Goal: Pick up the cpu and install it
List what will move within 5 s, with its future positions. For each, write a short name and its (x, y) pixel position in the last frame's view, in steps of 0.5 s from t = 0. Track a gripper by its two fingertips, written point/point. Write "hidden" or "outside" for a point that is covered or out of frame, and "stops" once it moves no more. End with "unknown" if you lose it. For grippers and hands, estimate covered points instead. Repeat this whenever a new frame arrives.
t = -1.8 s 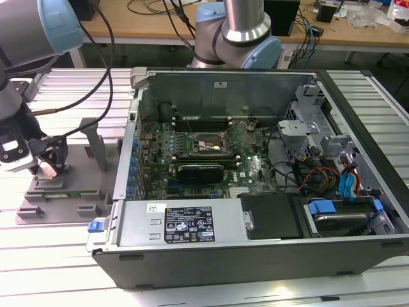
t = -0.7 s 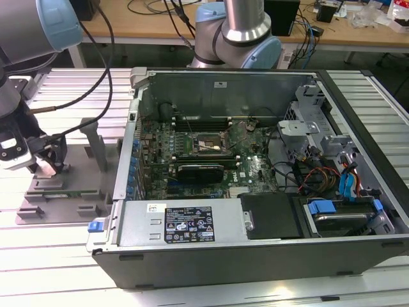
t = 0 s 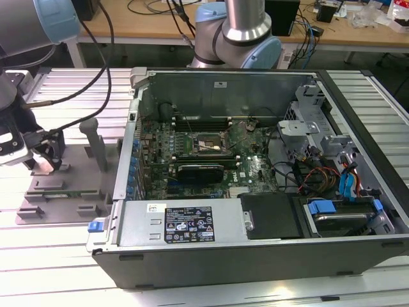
silver square CPU chip: (43, 167) (41, 166) (40, 164) (39, 163) (37, 161) (36, 159) (35, 157) (34, 155) (32, 152) (30, 150) (29, 147)
gripper: (61, 169)/(40, 169) (60, 167)/(39, 168) (59, 166)/(38, 166) (58, 164)/(36, 164) (58, 162)/(35, 163) (56, 160)/(34, 161) (55, 158)/(33, 158) (54, 156)/(31, 156) (52, 153)/(29, 153) (51, 151)/(27, 151) (49, 148)/(26, 149)

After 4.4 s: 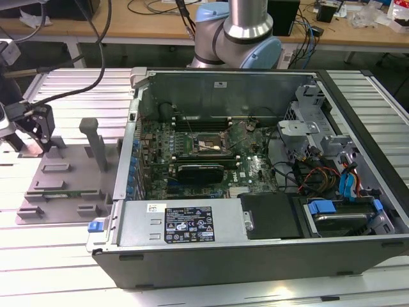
silver square CPU chip: (31, 150) (29, 148) (27, 145) (26, 142) (24, 139) (22, 136) (20, 132) (18, 129) (15, 124) (12, 121) (10, 116)
gripper: (51, 151)/(28, 151) (49, 149)/(26, 149) (48, 147)/(24, 147) (47, 144)/(23, 145) (45, 142)/(21, 143) (44, 140)/(20, 140) (42, 137)/(18, 138) (40, 132)/(15, 133) (37, 128)/(12, 128) (36, 125)/(10, 126) (33, 120)/(7, 121)

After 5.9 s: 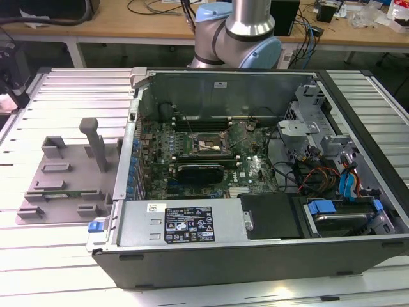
silver square CPU chip: (4, 105) (2, 100) (1, 97) (3, 97) (10, 97) (16, 97) (23, 97) (30, 97) (37, 97) (46, 97) (54, 97)
gripper: (27, 110)/(0, 110) (25, 105)/outside (25, 104)/outside (30, 104)/(2, 105) (35, 104)/(8, 105) (42, 104)/(14, 105) (49, 104)/(21, 105) (56, 104)/(29, 104) (61, 104)/(33, 104) (67, 104)/(40, 104) (76, 103)/(48, 104)

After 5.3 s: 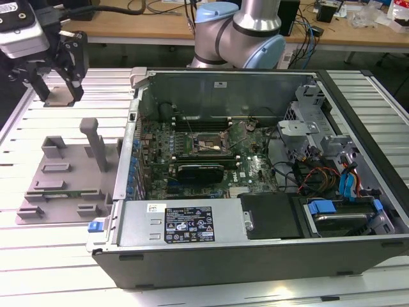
silver square CPU chip: (59, 97) (67, 97) (73, 97) (80, 97) (93, 97) (110, 97) (129, 97) (142, 97) (158, 96) (172, 96) (180, 98)
gripper: (82, 103)/(54, 104) (88, 103)/(60, 104) (95, 103)/(68, 104) (102, 103)/(75, 104) (115, 103)/(88, 104) (132, 103)/(105, 103) (148, 102)/(121, 103) (162, 102)/(135, 103) (176, 102)/(149, 103) (191, 102)/(165, 102) (204, 102)/(178, 102)

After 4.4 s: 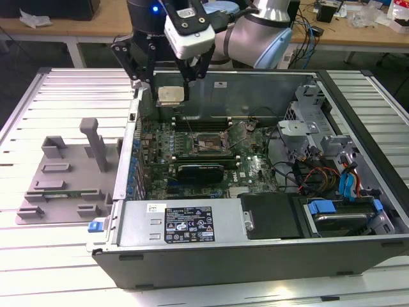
silver square CPU chip: (171, 96) (178, 98) (186, 100) (193, 102) (201, 104) (205, 109) (209, 114) stops
gripper: (188, 102)/(162, 102) (203, 102)/(177, 102) (205, 103)/(179, 104) (211, 107)/(185, 108) (214, 110)/(189, 111) (220, 117)/(195, 117) (222, 120)/(198, 120) (221, 119)/(198, 120) (221, 120)/(199, 121) (220, 117)/(198, 117) (218, 120)/(198, 121)

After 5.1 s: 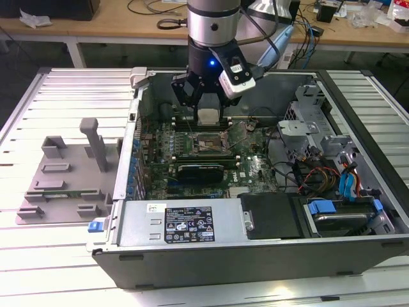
gripper: (218, 121)/(198, 122) (218, 122)/(198, 122) (218, 122)/(198, 122) (218, 122)/(198, 122) (219, 123)/(198, 122) (219, 125)/(199, 122) (219, 127)/(200, 121) (219, 129)/(201, 121) stops

